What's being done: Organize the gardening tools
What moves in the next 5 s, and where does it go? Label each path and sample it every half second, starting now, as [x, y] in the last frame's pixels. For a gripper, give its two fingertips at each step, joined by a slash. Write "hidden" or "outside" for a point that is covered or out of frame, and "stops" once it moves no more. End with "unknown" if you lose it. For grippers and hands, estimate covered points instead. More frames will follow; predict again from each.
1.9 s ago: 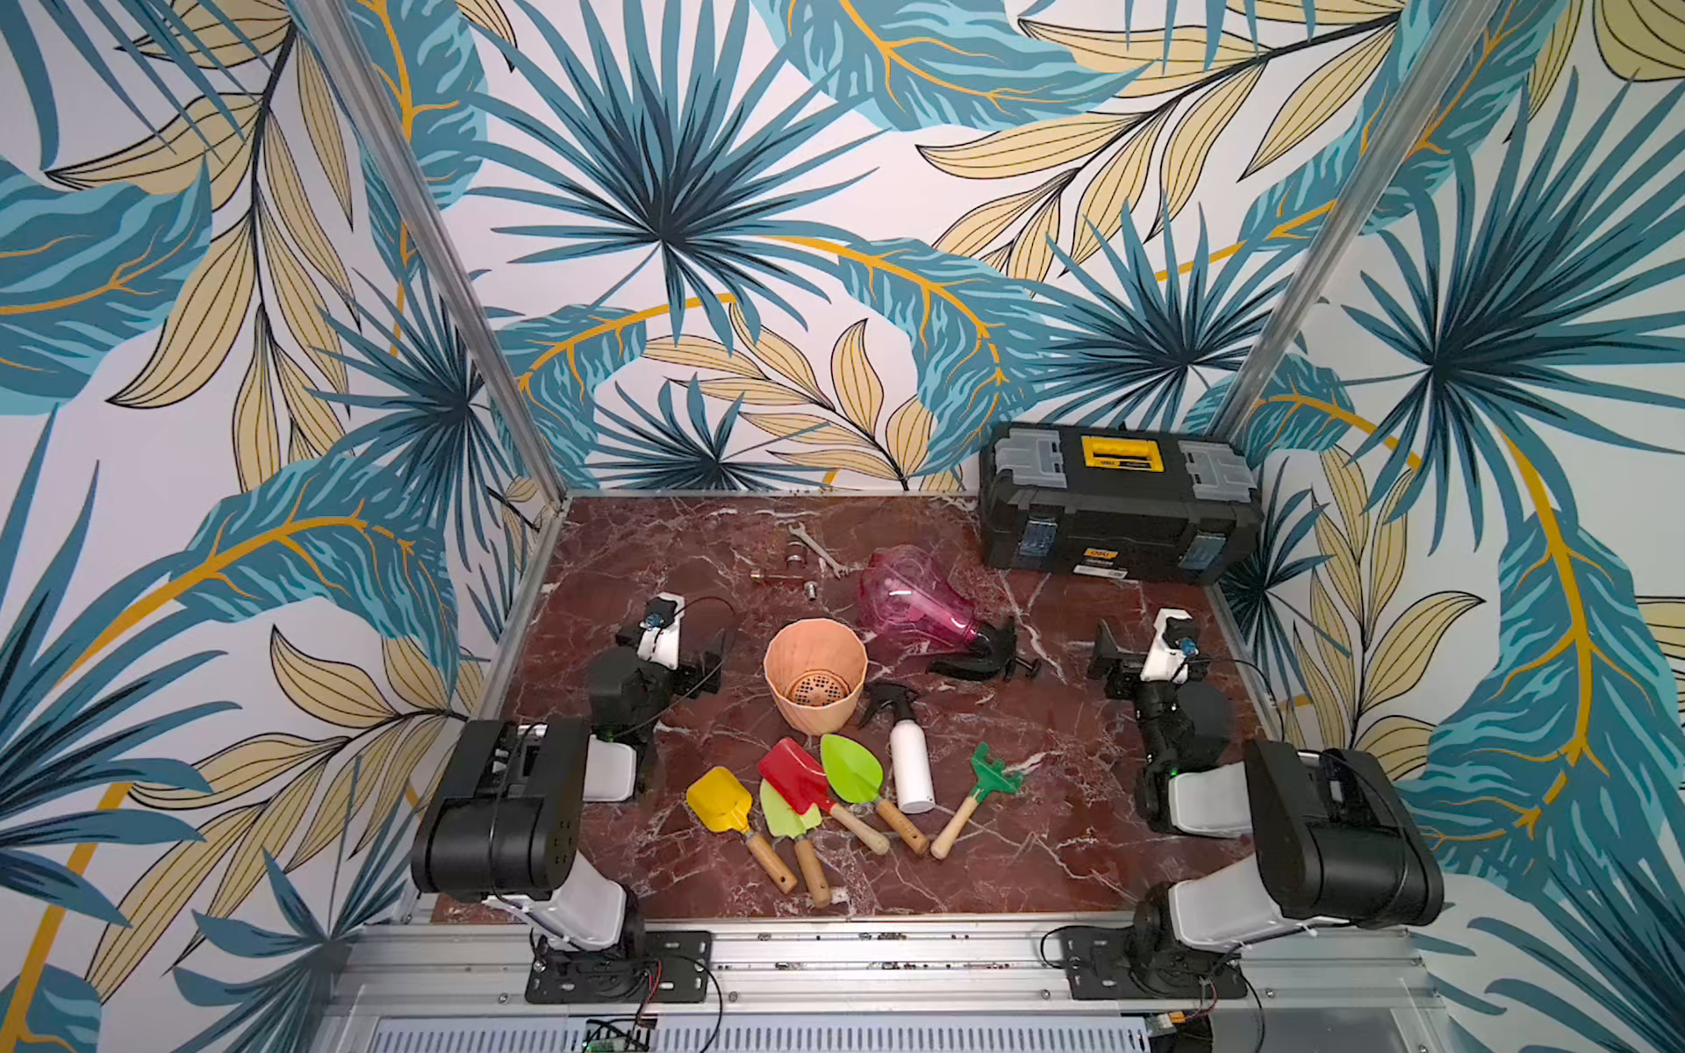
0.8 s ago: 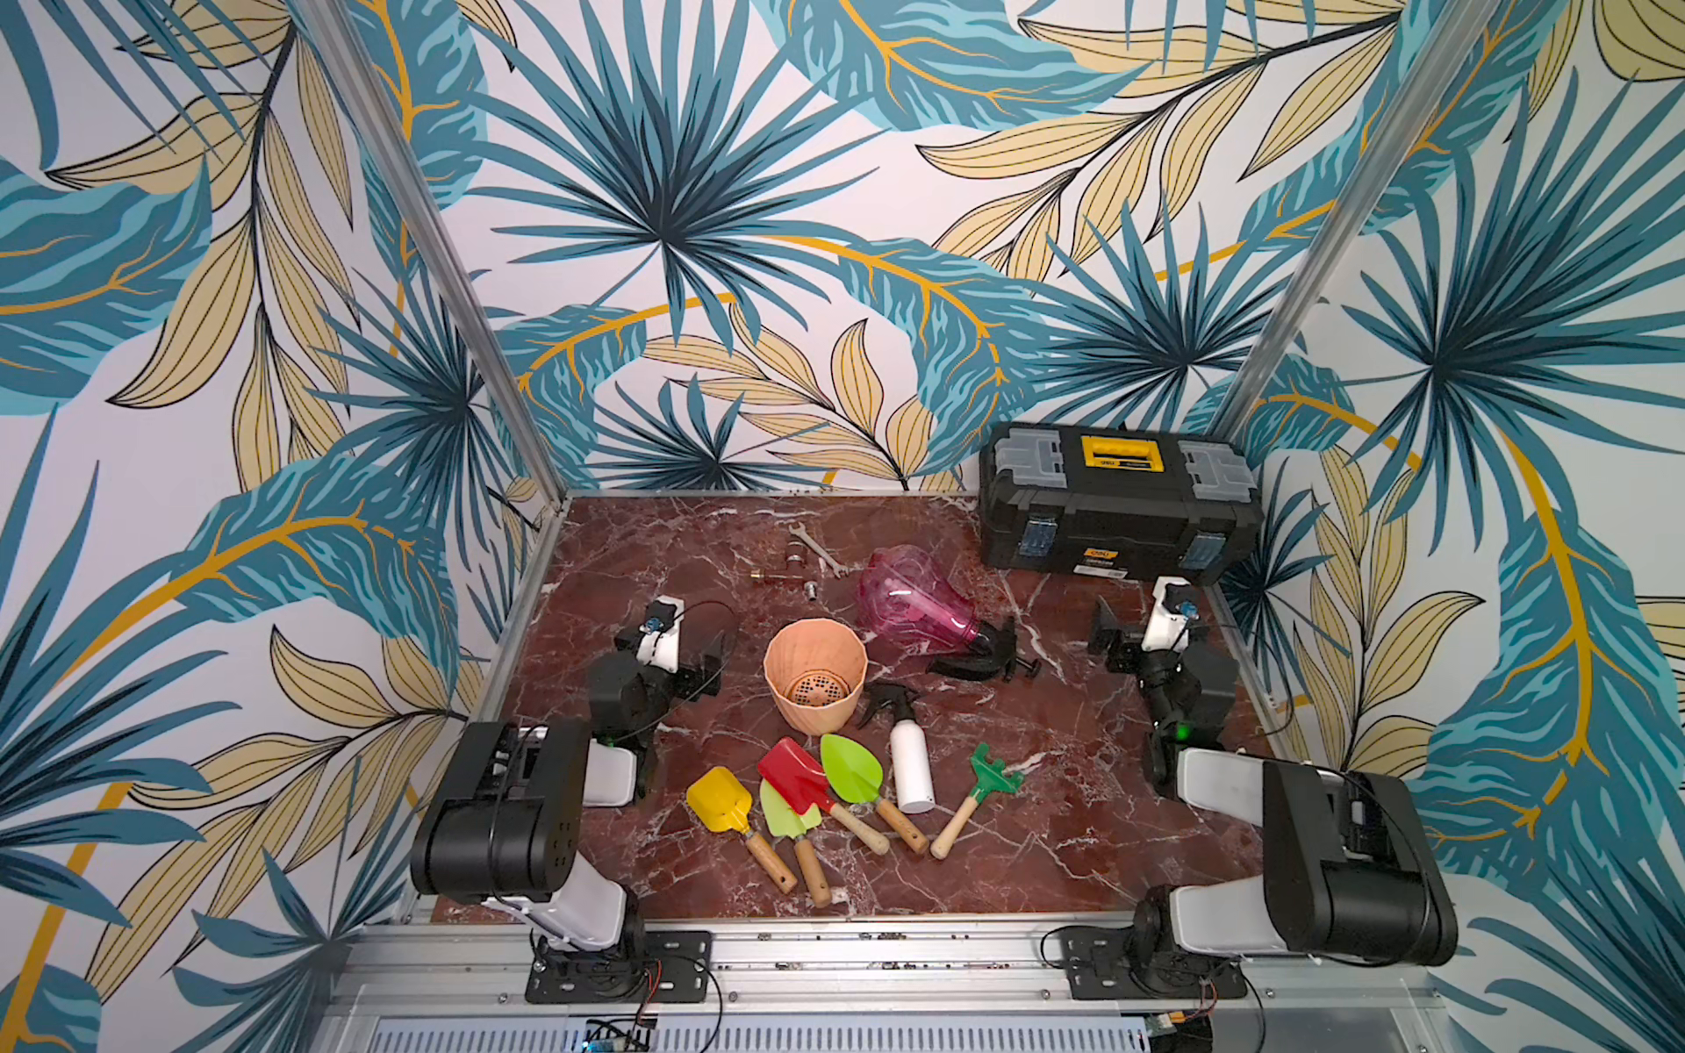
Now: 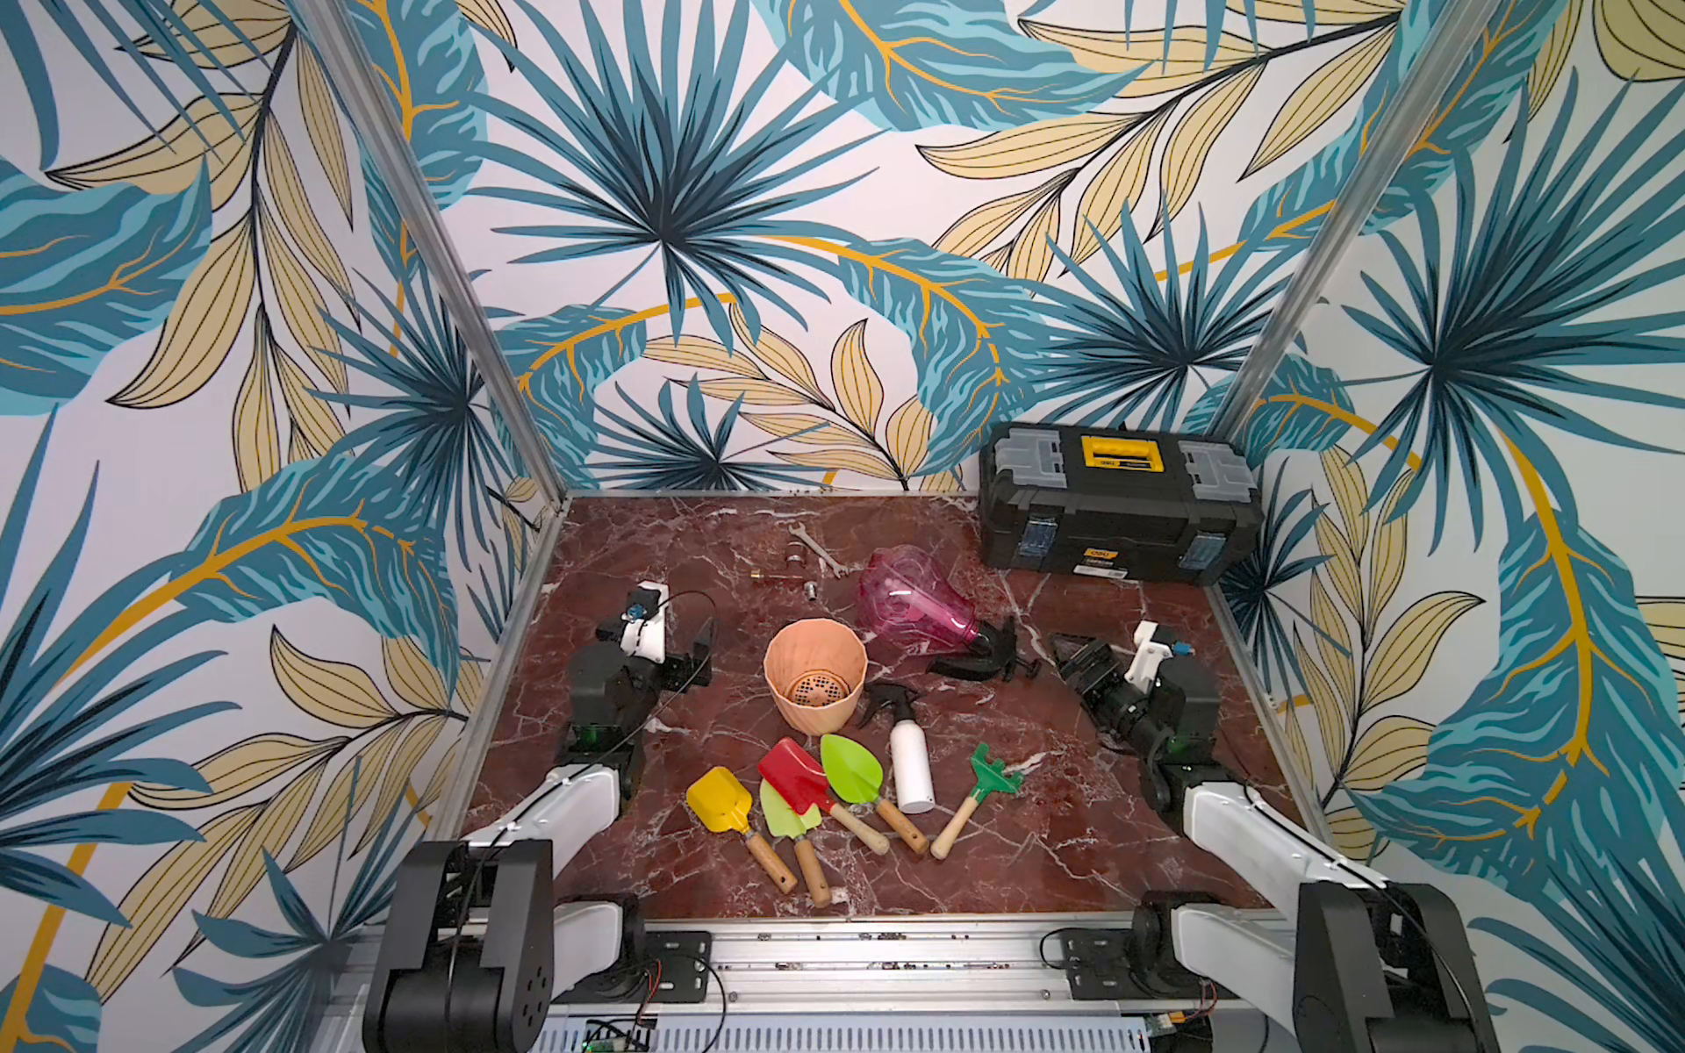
pink pressure sprayer: [935, 613] [935, 613] [935, 613] [935, 613] [935, 613] [935, 611] [950, 612] [1002, 608] [1053, 603] stops
robot's right gripper: [1050, 635]/[1073, 669] [1015, 646]/[1013, 693] [1002, 658]/[998, 702] [993, 646]/[988, 680] [993, 649]/[989, 675] [998, 646]/[995, 663] [1019, 619]/[1021, 633] [1051, 571]/[1064, 580] [1074, 566]/[1095, 567] [1077, 563]/[1099, 563] [1067, 572]/[1125, 573]

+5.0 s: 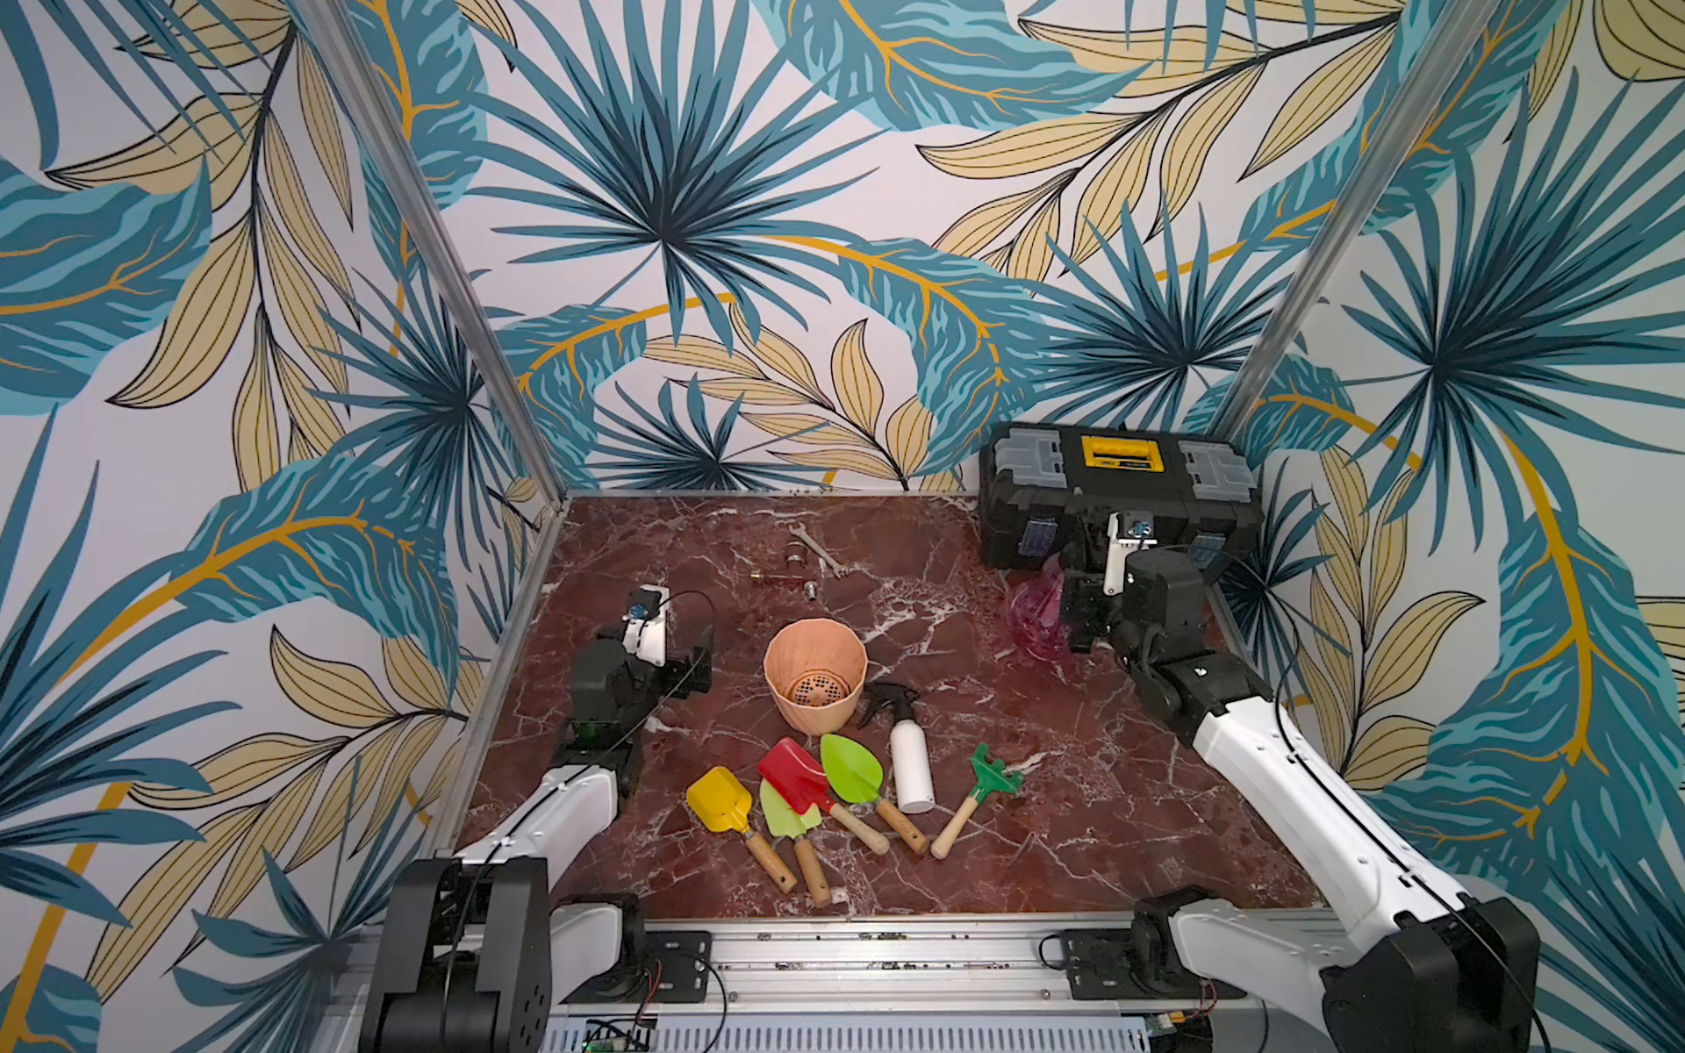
white spray bottle: [906, 750] [906, 750] [906, 750] [906, 750] [906, 750] [918, 740] [951, 670] [937, 658] stops
robot's left gripper: [648, 620]/[712, 631] [654, 590]/[719, 603] [662, 586]/[727, 598] [664, 599]/[728, 608] [662, 600]/[727, 608] [665, 595]/[729, 604] [711, 540]/[769, 563] [805, 548]/[846, 583] [856, 571]/[881, 598] [892, 594]/[901, 606] [896, 595]/[900, 599]
robot's right gripper: [1067, 572]/[1125, 573] [1057, 563]/[1115, 557] [966, 643]/[1003, 631] [911, 721]/[950, 717] [887, 757]/[925, 753] [902, 744]/[931, 740] [938, 671]/[968, 664] [917, 660]/[939, 641] stops

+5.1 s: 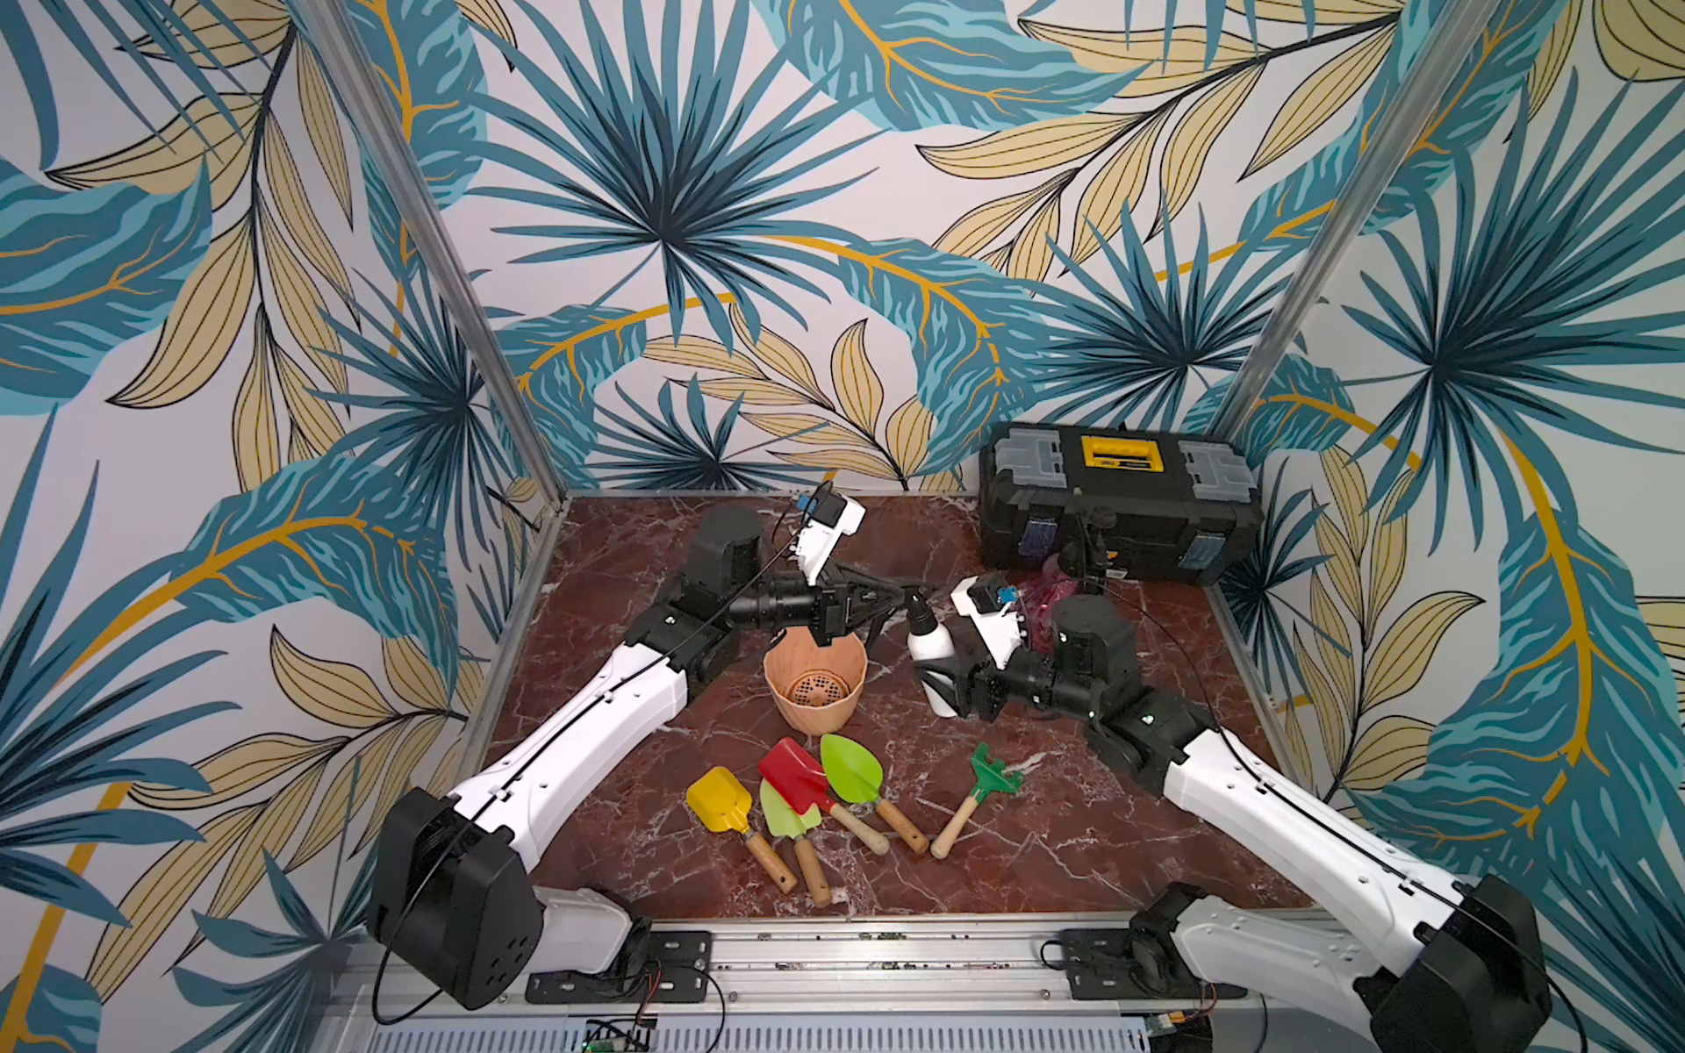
white spray bottle: [932, 650] [953, 634] [964, 619] [964, 616] hidden hidden hidden hidden [958, 616] stops
robot's left gripper: [897, 592]/[901, 596] [924, 583]/[930, 588] [953, 577]/[961, 581] [968, 574]/[976, 577] [963, 574]/[971, 578] [960, 581]/[968, 585] [959, 579]/[974, 585] [951, 575]/[983, 588] [938, 537]/[996, 563] [917, 551]/[977, 580] [888, 568]/[949, 598]
robot's right gripper: [913, 665]/[938, 633] [957, 632]/[1016, 609] [1013, 623]/[1078, 616] [1023, 643]/[1086, 637] [1023, 646]/[1086, 640] [1021, 648]/[1083, 641] [1019, 649]/[1081, 642] [991, 684]/[1046, 671] [995, 724]/[1043, 733] [990, 766]/[1029, 791] [963, 796]/[996, 817]

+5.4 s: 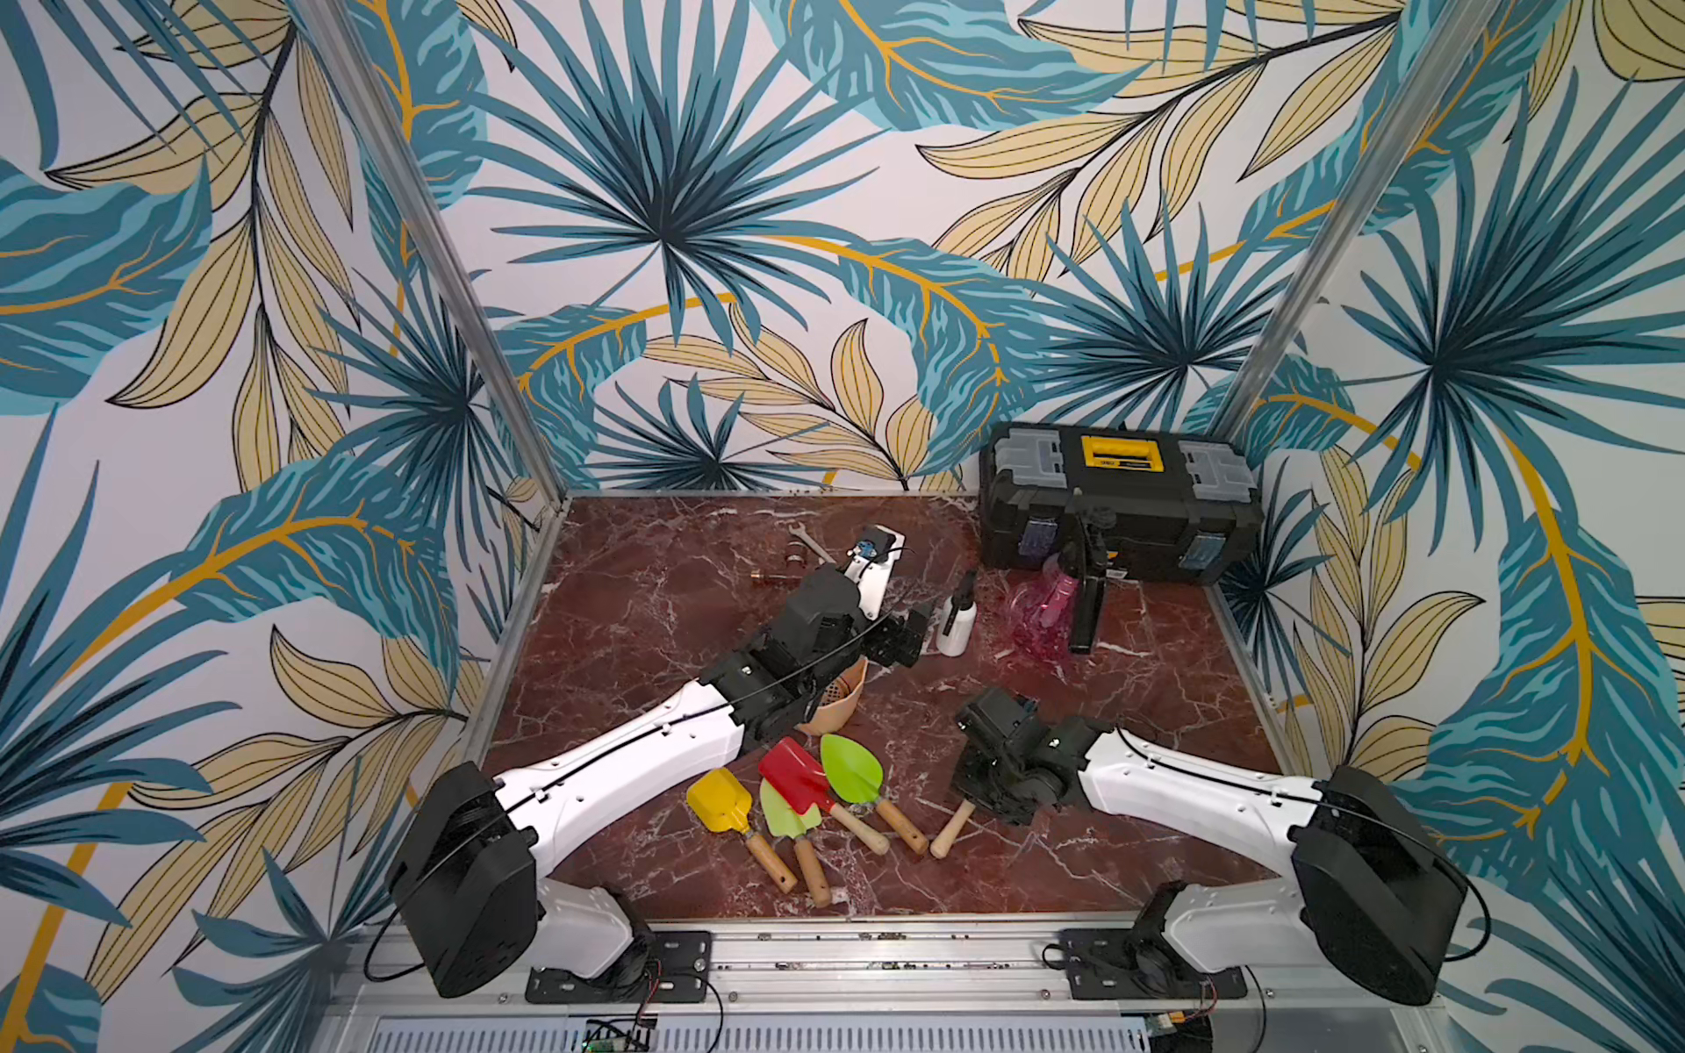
green hand rake with wooden handle: [977, 798] [972, 794] [966, 779] [954, 722] [921, 676] [877, 657] [835, 646] [799, 638] [792, 644] stops
robot's left gripper: [868, 573]/[931, 602] [862, 574]/[927, 604] [852, 567]/[919, 597] [824, 565]/[895, 593] [811, 565]/[880, 602] [768, 568]/[841, 608] [730, 585]/[808, 619] [708, 603]/[787, 632] [700, 607]/[780, 633] stops
robot's right gripper: [953, 782]/[980, 798] [958, 787]/[978, 798] [962, 784]/[974, 789] [946, 708]/[958, 707] [913, 674]/[922, 666] [856, 658]/[864, 647] [809, 627]/[816, 617] [789, 634]/[795, 624] [786, 643]/[793, 633] stops

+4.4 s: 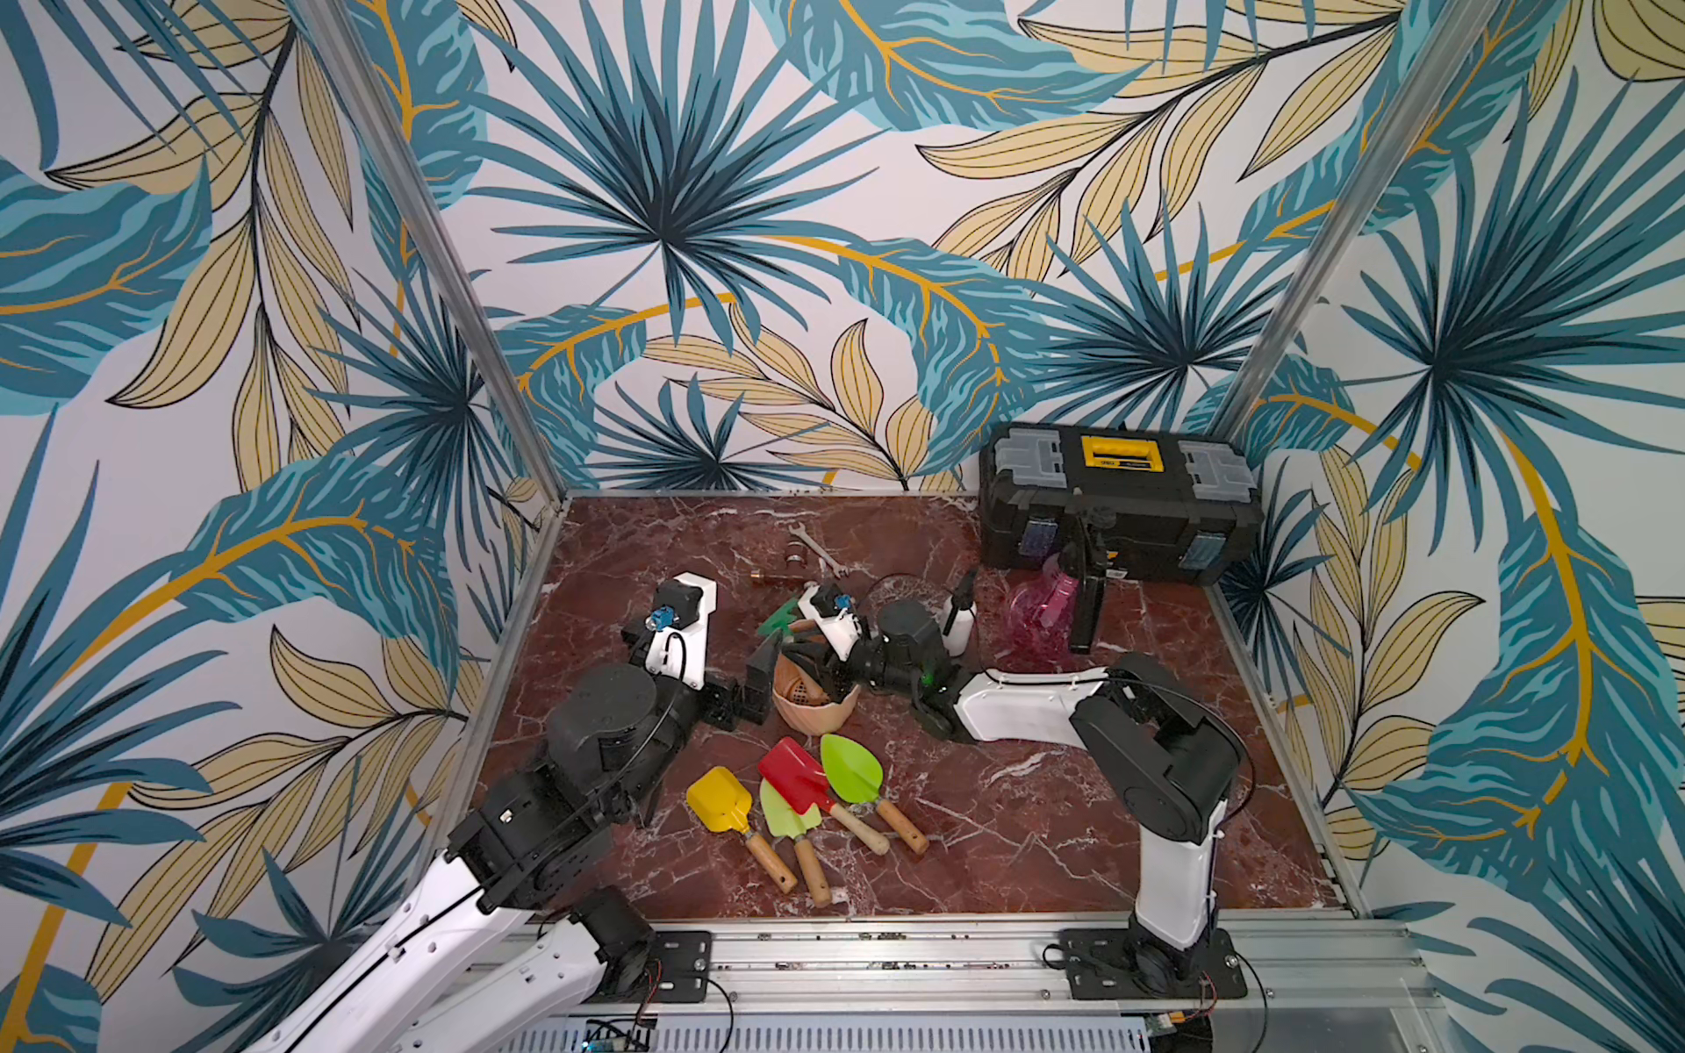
green hand rake with wooden handle: [792, 650] [791, 655] [790, 660] [788, 665] [787, 668] [789, 666] [792, 664] [803, 655] [831, 644] stops
robot's left gripper: [698, 608]/[778, 634] [694, 610]/[775, 636] [693, 616]/[774, 640] [689, 616]/[770, 639] [682, 622]/[764, 644] [675, 628]/[757, 647] [677, 629]/[758, 648] [679, 629]/[760, 648] [687, 628]/[767, 648] [713, 627]/[780, 646] [782, 623]/[836, 663]
robot's right gripper: [785, 649]/[792, 639] [782, 647]/[792, 634] [785, 640]/[798, 622] [803, 635]/[827, 618] [780, 626]/[810, 620] [770, 642]/[789, 641] [774, 638]/[778, 638] [786, 624]/[787, 624] [828, 620]/[829, 620] stops

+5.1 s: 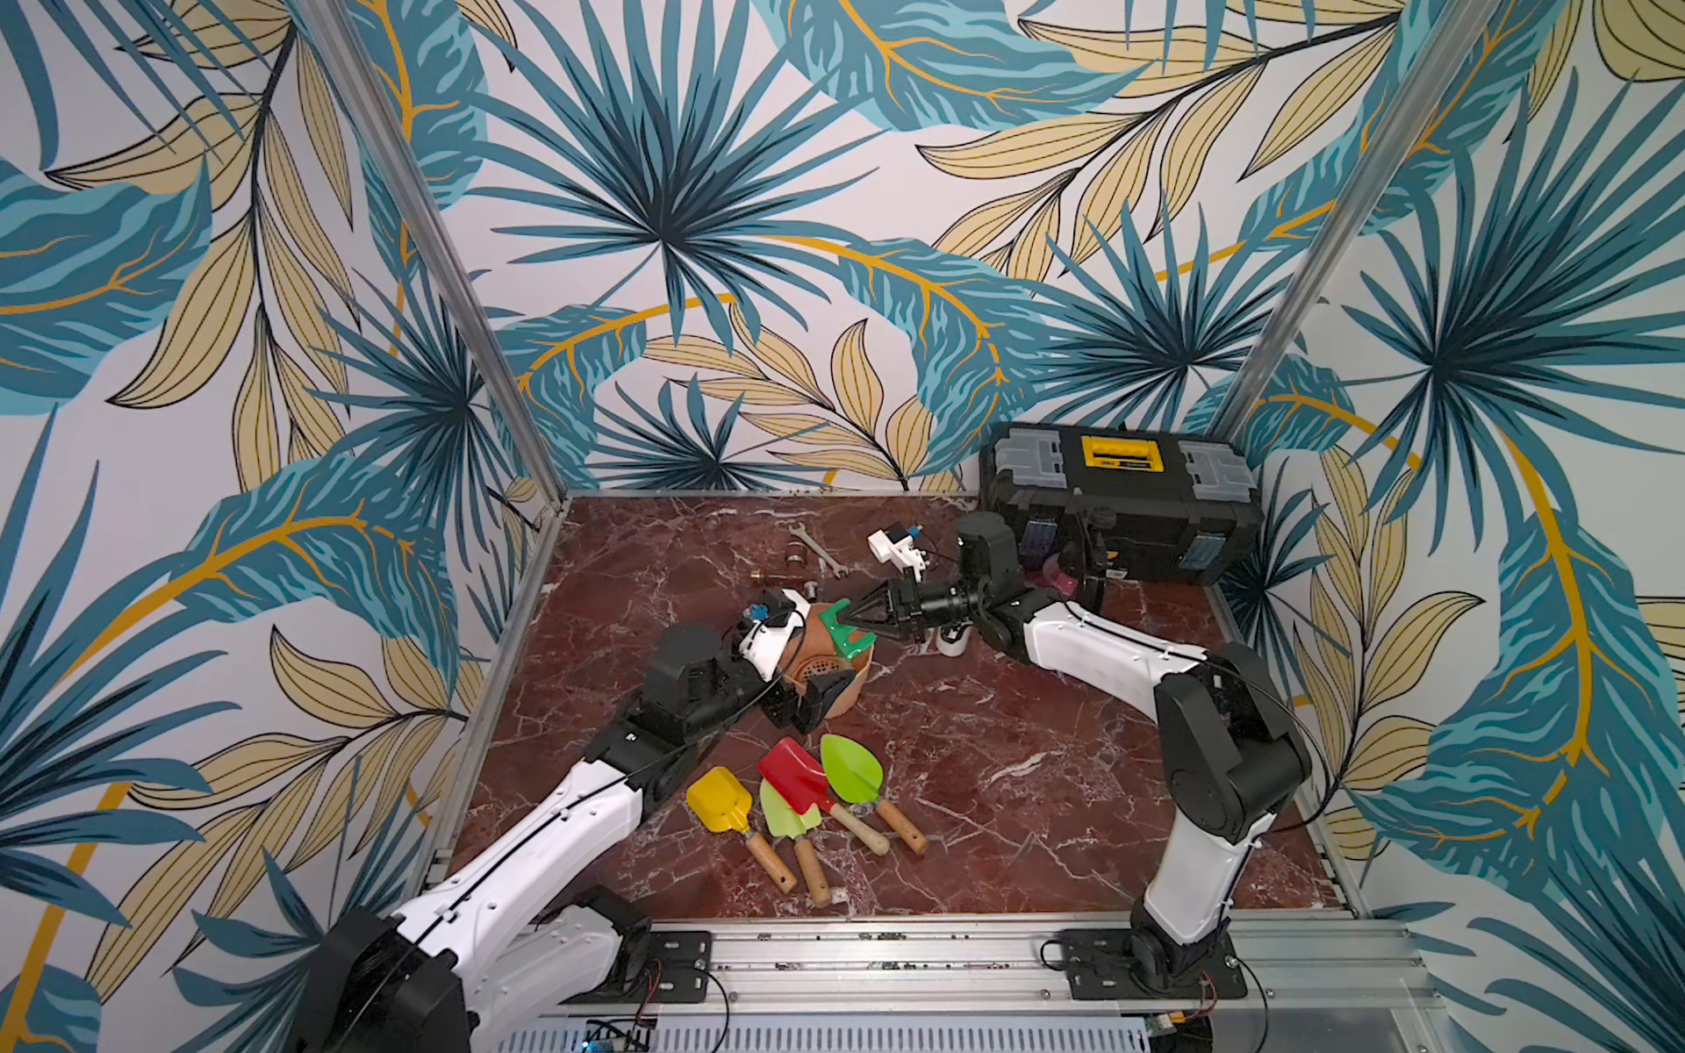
robot's left gripper: [804, 628]/[851, 672] [829, 642]/[858, 677] [837, 642]/[852, 659] [848, 647]/[855, 654] [846, 632]/[854, 639] [851, 632]/[859, 639] [853, 644]/[861, 652] [850, 640]/[864, 653] [847, 622]/[865, 637] [833, 598]/[855, 617] [817, 599]/[844, 617]
robot's right gripper: [840, 619]/[840, 620] [839, 607]/[840, 608] [844, 605]/[844, 606] [844, 608]/[845, 609] [856, 584]/[866, 597] [887, 576]/[907, 582] [896, 574]/[916, 578] [897, 574]/[917, 577] [904, 606]/[931, 605] [891, 737]/[923, 718] [895, 814]/[922, 789]

